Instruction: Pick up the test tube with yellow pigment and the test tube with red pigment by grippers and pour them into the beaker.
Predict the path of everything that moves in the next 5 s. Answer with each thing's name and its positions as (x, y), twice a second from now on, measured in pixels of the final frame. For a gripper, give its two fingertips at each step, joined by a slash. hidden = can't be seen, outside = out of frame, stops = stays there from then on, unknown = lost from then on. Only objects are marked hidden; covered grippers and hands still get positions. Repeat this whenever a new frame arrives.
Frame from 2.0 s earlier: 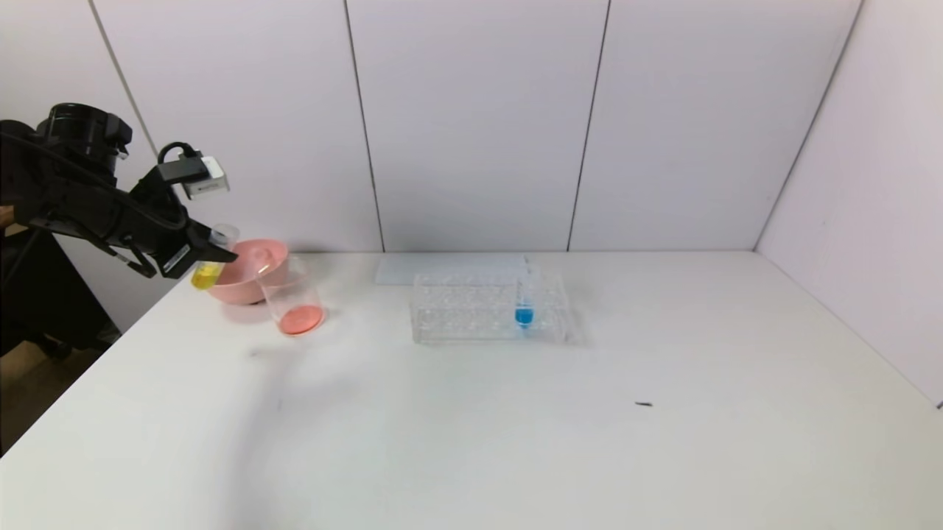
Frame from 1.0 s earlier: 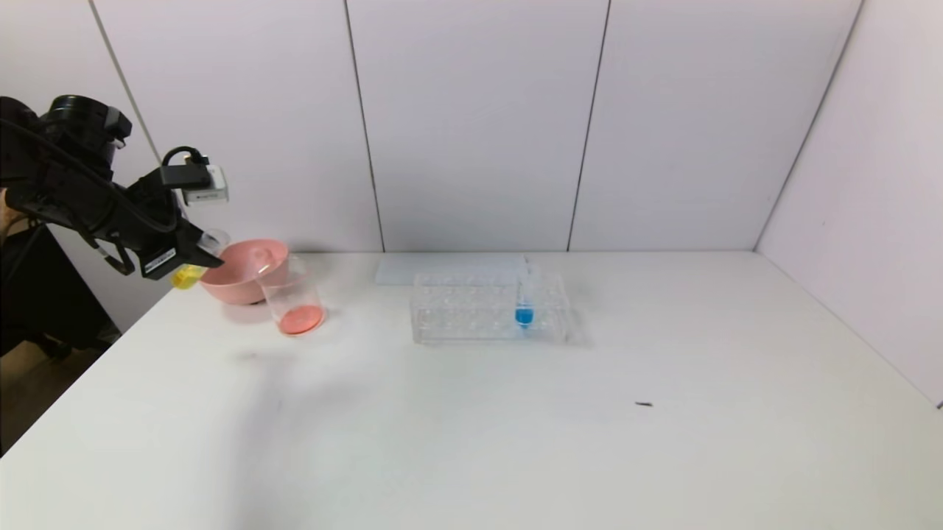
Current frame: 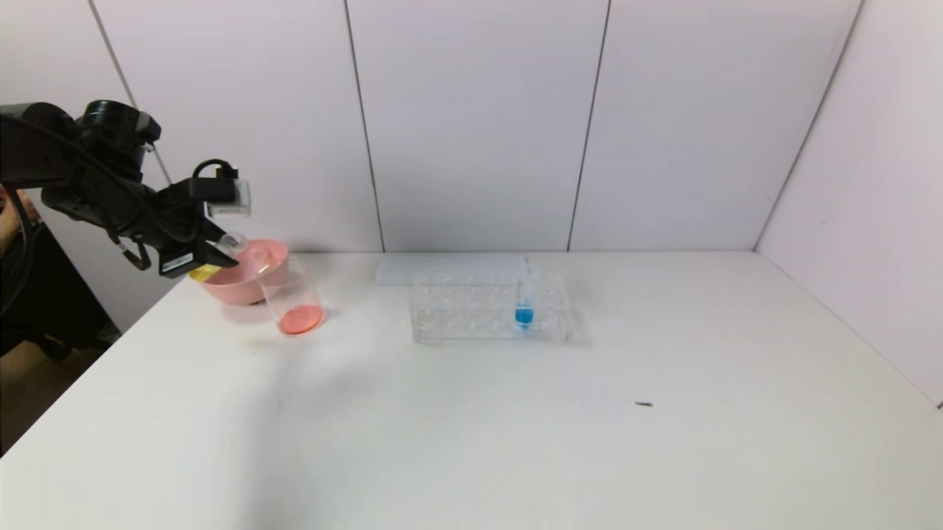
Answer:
test tube with yellow pigment: (218, 258) (225, 258) (230, 256) (230, 258) (230, 257) (231, 256) (232, 255) (234, 255) stops

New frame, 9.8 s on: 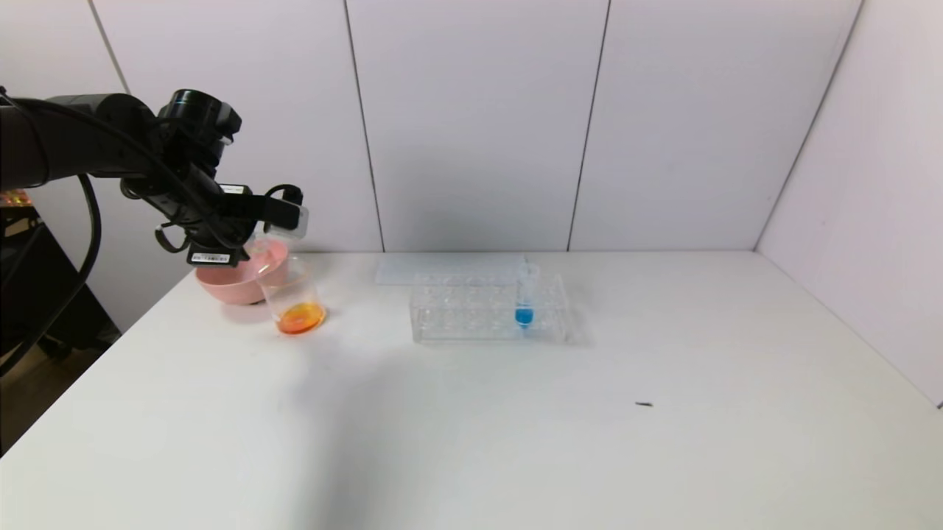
test tube with yellow pigment: (243, 246) (236, 244) (233, 244) (230, 243) (226, 225) (223, 220) (224, 212) (224, 208) (223, 217) (236, 230) (246, 240)
robot's left gripper: (248, 240)/(246, 254) (243, 239)/(242, 253) (241, 236)/(243, 249) (243, 233)/(247, 245) (238, 211)/(246, 221) (230, 205)/(240, 212) (224, 191)/(236, 195) (222, 186)/(234, 187) (218, 192)/(231, 193) (230, 210)/(242, 211) (239, 218)/(251, 218)

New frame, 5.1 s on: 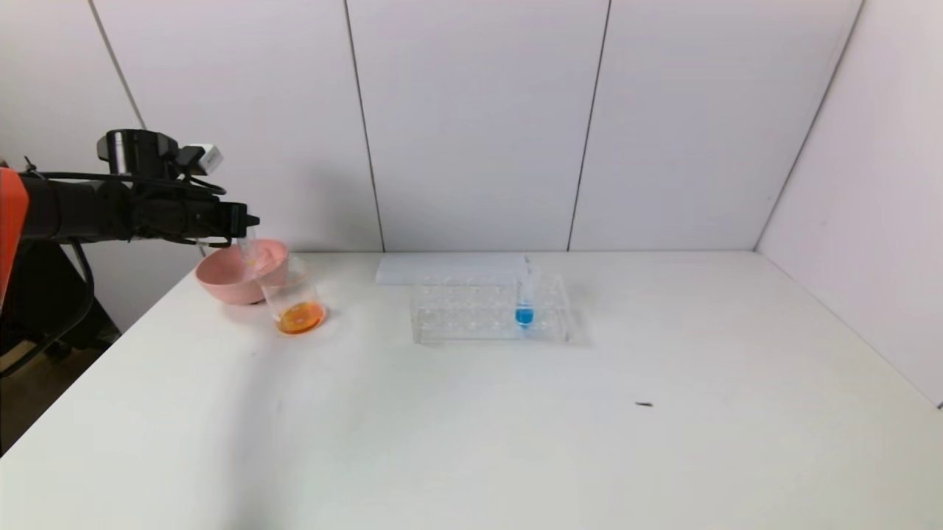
test tube with yellow pigment: (248, 241) (254, 253) (258, 257) stops
robot's left gripper: (242, 220)/(253, 221) (250, 231)/(261, 232) (255, 242)/(266, 242) (253, 244)/(268, 244) (239, 242)/(282, 244) (224, 228)/(274, 230) (182, 204)/(242, 207) (109, 178)/(187, 185) outside/(89, 175) outside outside

